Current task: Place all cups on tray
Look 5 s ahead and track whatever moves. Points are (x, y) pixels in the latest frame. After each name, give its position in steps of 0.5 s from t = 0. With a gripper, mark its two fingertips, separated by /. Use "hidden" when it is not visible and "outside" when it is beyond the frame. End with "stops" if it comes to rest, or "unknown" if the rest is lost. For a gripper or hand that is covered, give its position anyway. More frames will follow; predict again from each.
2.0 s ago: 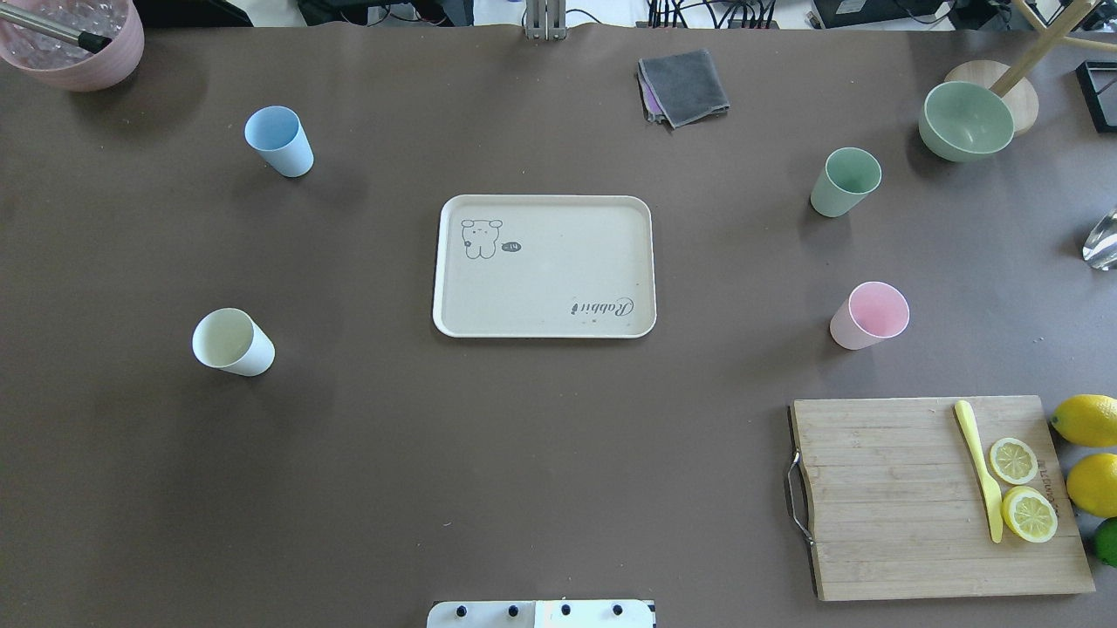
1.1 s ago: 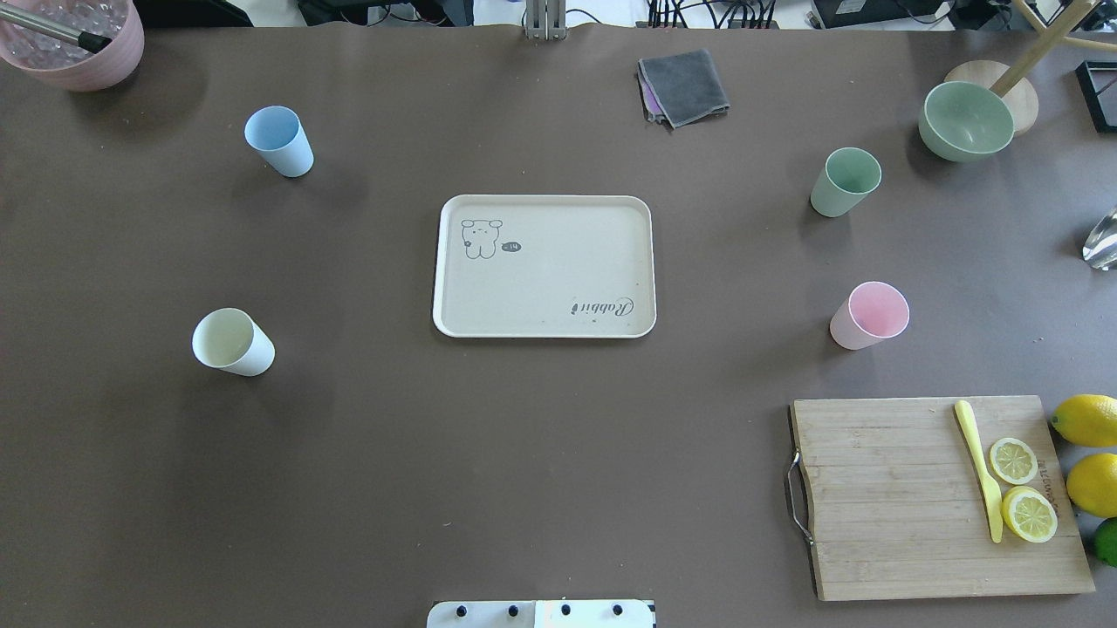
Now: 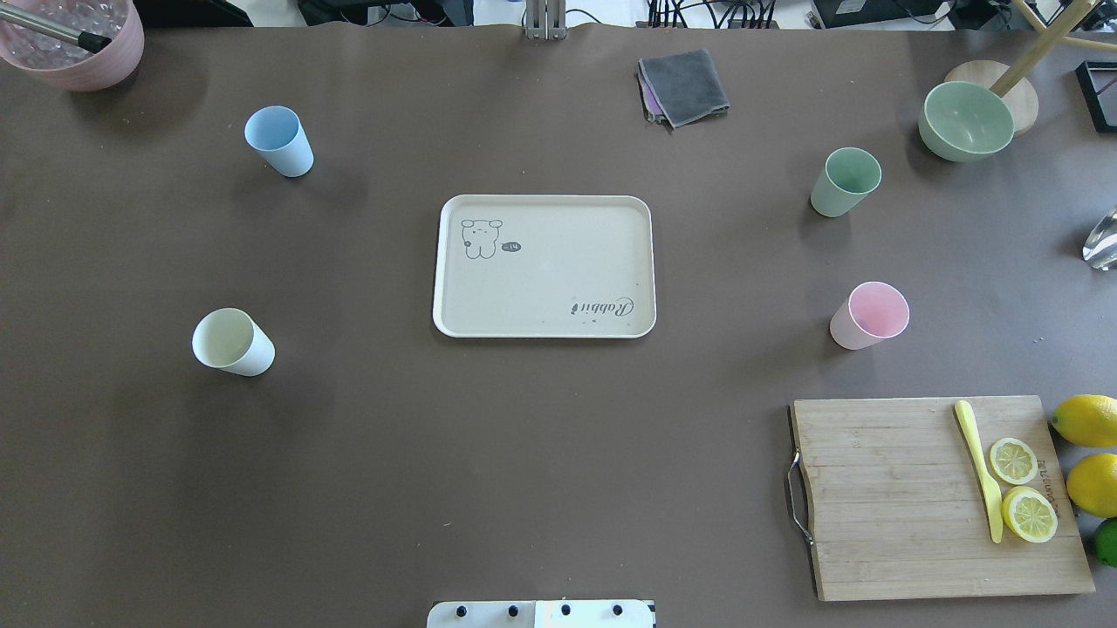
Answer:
pink cup: (869, 316) (869, 316) (869, 316) (869, 316) (869, 316) (848, 308) (822, 298) (754, 277) (653, 274) (623, 285) (622, 285)
cream cup: (234, 342) (234, 342) (234, 342) (234, 342) (234, 342) (234, 342) (234, 342) (234, 342) (275, 323) (383, 282) (465, 265)
robot's left gripper: outside outside outside (26, 244)/(83, 249) (96, 250)/(154, 250) (114, 256)/(172, 254) (140, 288)/(196, 289) (173, 331)/(224, 336) (215, 337)/(227, 338) (358, 272)/(359, 272) (447, 257)/(449, 257)
robot's right gripper: outside outside (1107, 245)/outside (952, 272)/(1007, 258) (880, 298)/(934, 285) (872, 315)/(913, 305) (862, 313)/(864, 313) (757, 263)/(759, 263) (674, 272)/(676, 272) (643, 280)/(652, 279) (662, 220)/(724, 219)

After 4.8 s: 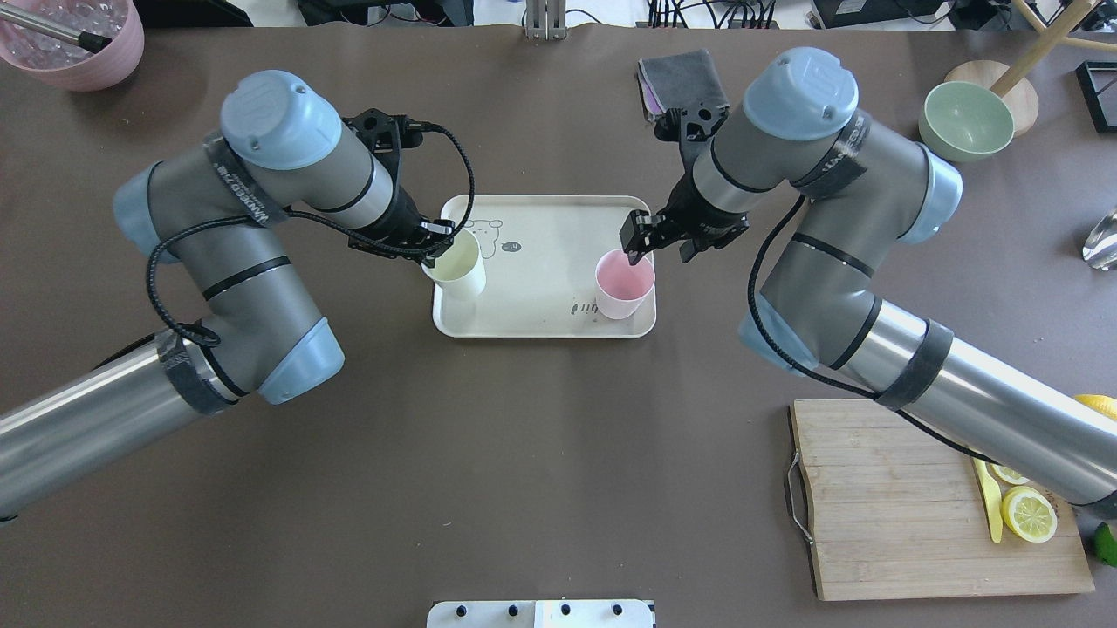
cream cup: (454, 263) (477, 267) stops
green cup: hidden (845, 181) (845, 181) (845, 181) (843, 184) (753, 175) (663, 177) (635, 203) (618, 223) stops
blue cup: hidden (279, 141) (279, 141) (279, 141) (279, 141) (279, 141) (279, 141) (279, 141) (291, 142) (368, 148) (444, 153)
robot's left gripper: (422, 260)/(424, 260) (452, 260)/(461, 260) (385, 193)/(441, 191) (312, 127)/(380, 126) (197, 69)/(267, 81) (148, 86)/(213, 95) (186, 127)/(246, 131) (213, 138)/(269, 141) (219, 137)/(271, 139) (272, 133)/(275, 133) (410, 132)/(412, 132)
robot's right gripper: (635, 263)/(677, 260) (743, 172)/(803, 171) (858, 134)/(913, 130) (860, 179)/(912, 173) (864, 190)/(888, 188) (786, 158)/(787, 158) (679, 184)/(680, 184) (634, 214)/(650, 215) (609, 207)/(666, 210) (674, 154)/(735, 164) (804, 128)/(863, 136)

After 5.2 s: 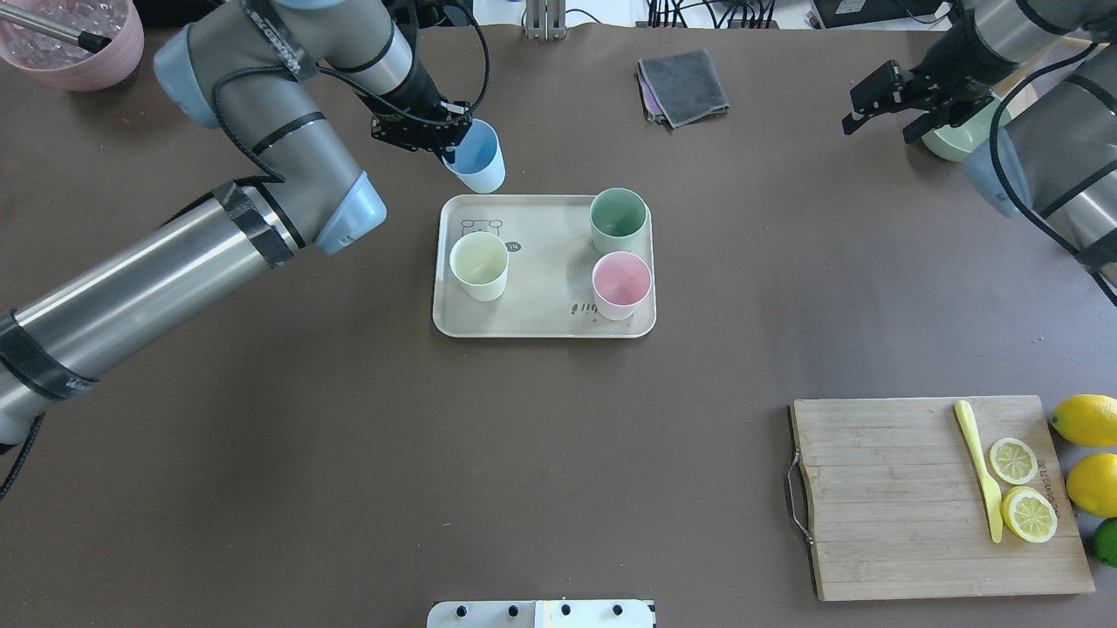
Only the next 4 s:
blue cup: (473, 155) (498, 199) stops
robot's left gripper: (448, 159)/(449, 159) (471, 204)/(474, 204) (336, 138)/(396, 139) (135, 133)/(204, 141) outside outside outside stops
robot's right gripper: (847, 130)/(906, 136) (882, 142)/(940, 146) (896, 133)/(955, 138) (999, 127)/(1059, 127) outside outside outside stops

